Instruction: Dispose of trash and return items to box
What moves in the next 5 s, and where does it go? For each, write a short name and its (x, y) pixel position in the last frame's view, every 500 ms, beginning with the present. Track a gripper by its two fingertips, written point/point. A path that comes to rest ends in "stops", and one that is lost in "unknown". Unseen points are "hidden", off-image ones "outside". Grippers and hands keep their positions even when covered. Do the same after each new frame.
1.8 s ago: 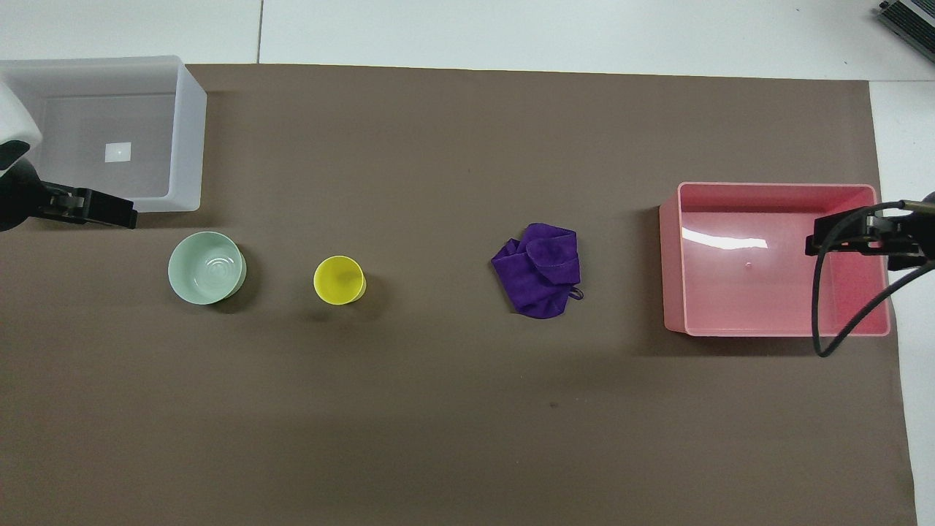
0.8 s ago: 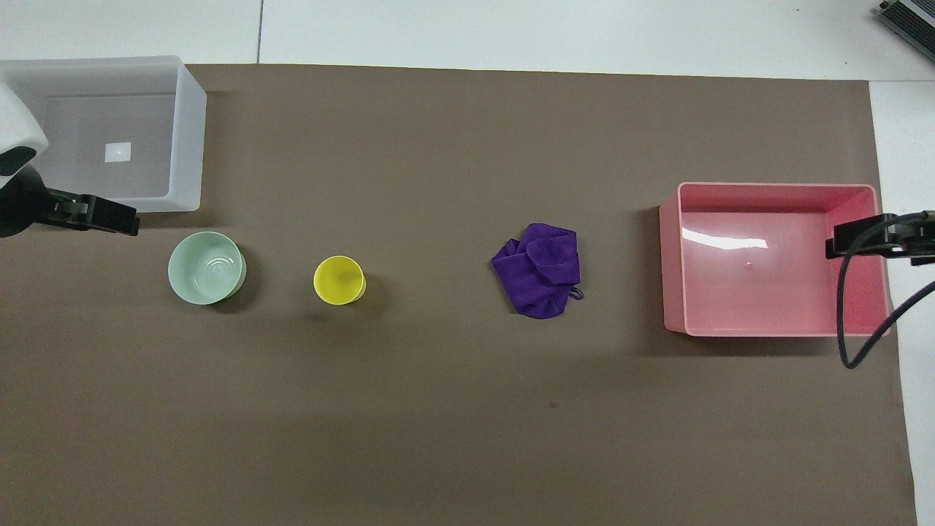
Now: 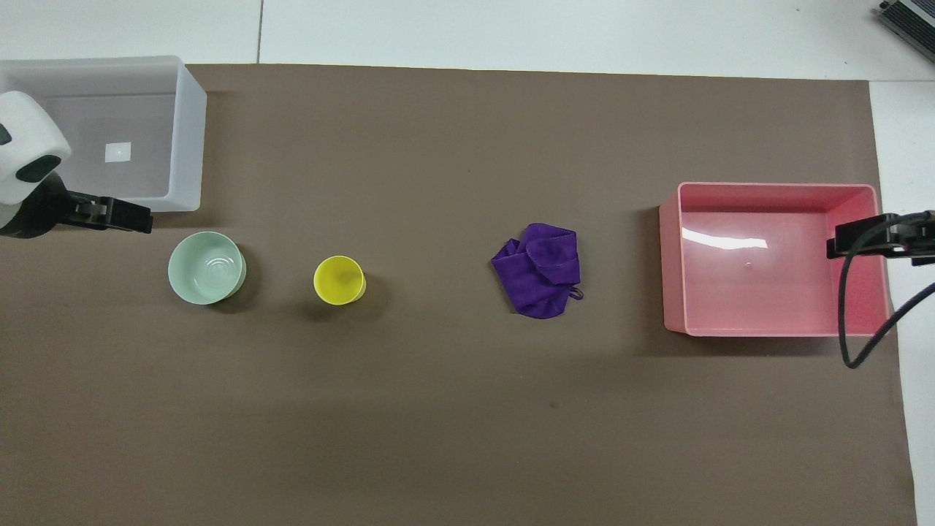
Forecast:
pale green bowl: (207, 267) (207, 267) (207, 267) (207, 267) (207, 267) (205, 254) (173, 216) (135, 168) (106, 131) (95, 121) (103, 136)
robot's left gripper: (150, 224)/(81, 217) (175, 235)/(113, 231) (198, 249)/(142, 246) (211, 259)/(159, 257) (200, 262)/(180, 262) (176, 252)/(174, 252) (132, 203)/(131, 203) (84, 151)/(82, 151) (61, 121)/(59, 121) (71, 127)/(70, 127) (72, 143)/(71, 144)
robot's right gripper: (915, 255)/(833, 250) (913, 260)/(831, 254) (913, 260)/(832, 254) (912, 261)/(831, 255) (910, 262)/(829, 257) (909, 265)/(829, 259) (906, 267)/(826, 261) (834, 241)/(758, 241) (741, 221)/(672, 220) (643, 211)/(584, 214) (596, 218)/(544, 223)

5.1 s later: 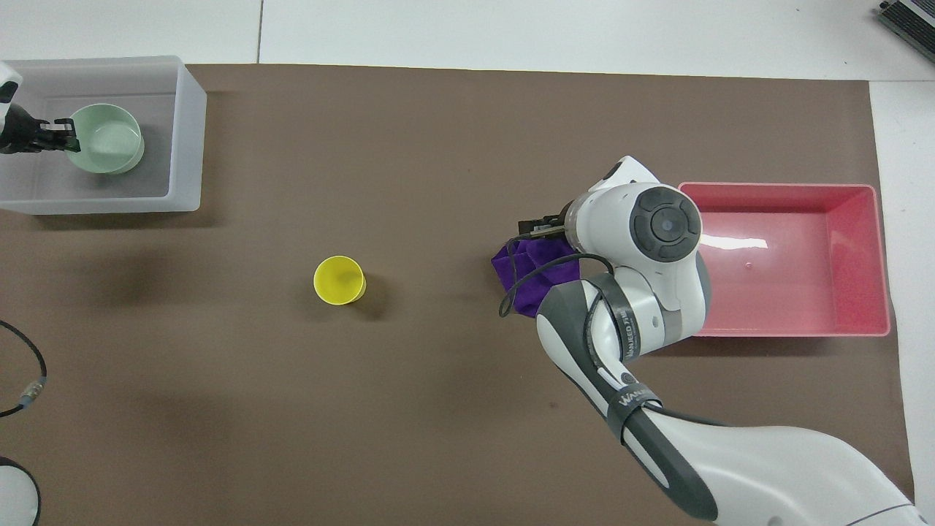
yellow cup: (339, 281) (339, 281) (339, 281) (339, 281) (339, 281) (339, 281) (339, 281) (339, 281) (339, 281) (339, 278) (320, 257)
purple cloth: (538, 270) (538, 270) (539, 270) (540, 270) (542, 269) (550, 261) (597, 245) (668, 238) (724, 227) (812, 226) (813, 231)
robot's left gripper: (73, 145)/(72, 145) (79, 144)/(78, 144) (87, 141)/(66, 145) (74, 120)/(19, 123) (128, 148)/(68, 142) (232, 201)/(176, 191) (302, 239)/(249, 223) (319, 263)/(269, 246) (340, 272)/(292, 259) (326, 268)/(321, 267) (284, 235)/(282, 235)
robot's right gripper: (590, 221)/(539, 226) (575, 238)/(527, 249) (576, 248)/(532, 258) (559, 251)/(546, 253) (559, 249)/(551, 249) (574, 238)/(564, 238) (614, 228)/(604, 227) (691, 214)/(679, 212) (812, 194)/(800, 193) (877, 199)/(865, 199) (820, 216)/(811, 216)

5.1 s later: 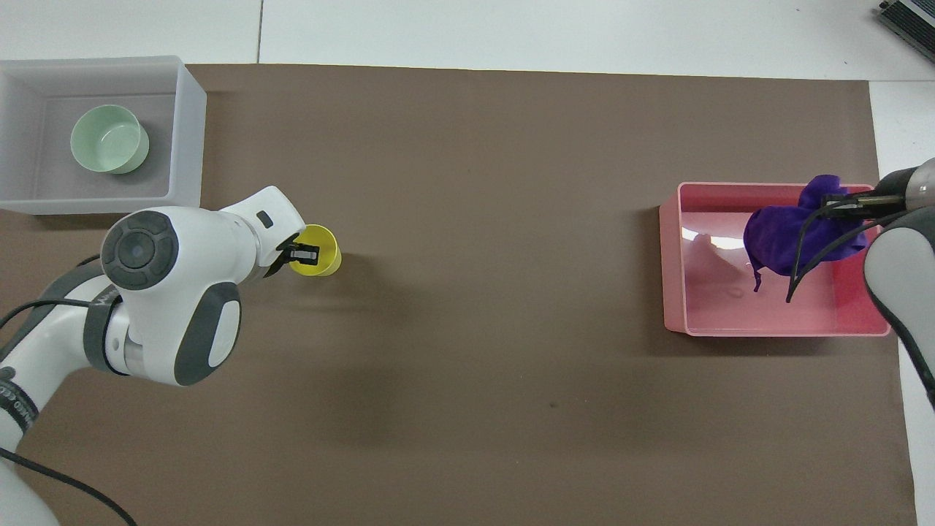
yellow cup: (313, 250) (189, 168) (105, 121) (75, 112) (77, 117) (93, 135) (99, 144) (98, 143) (95, 145) (95, 145) hidden
purple cloth: (805, 232) (770, 254) (749, 266) stops
robot's left gripper: (262, 219)/(260, 219) (169, 157)/(166, 157) (83, 120)/(80, 120) (54, 114)/(52, 114) (55, 133)/(53, 133) (73, 137)/(70, 137) (81, 144)/(77, 145) (92, 135)/(44, 135) (121, 133)/(59, 122) (162, 188)/(96, 174) (181, 213)/(105, 199)
robot's right gripper: (806, 227)/(796, 227) (781, 247)/(772, 247) (792, 249)/(759, 249) (813, 237)/(755, 235) (818, 241)/(755, 234) (866, 234)/(791, 227) (904, 248)/(823, 243) (912, 262)/(830, 259) (927, 257)/(842, 258) stops

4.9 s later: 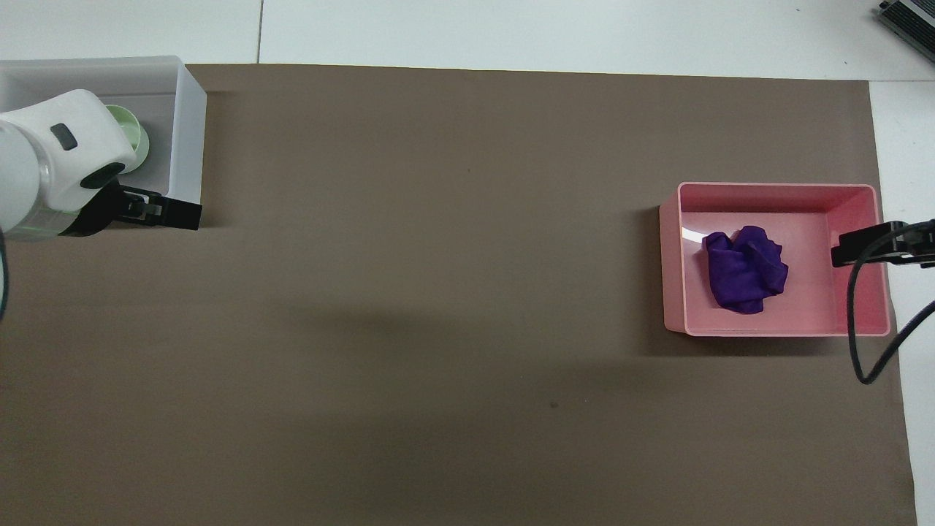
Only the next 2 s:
robot's left gripper: (190, 215)/(115, 201) (140, 205)/(60, 194) (135, 224)/(56, 215) (122, 224)/(42, 216) unknown

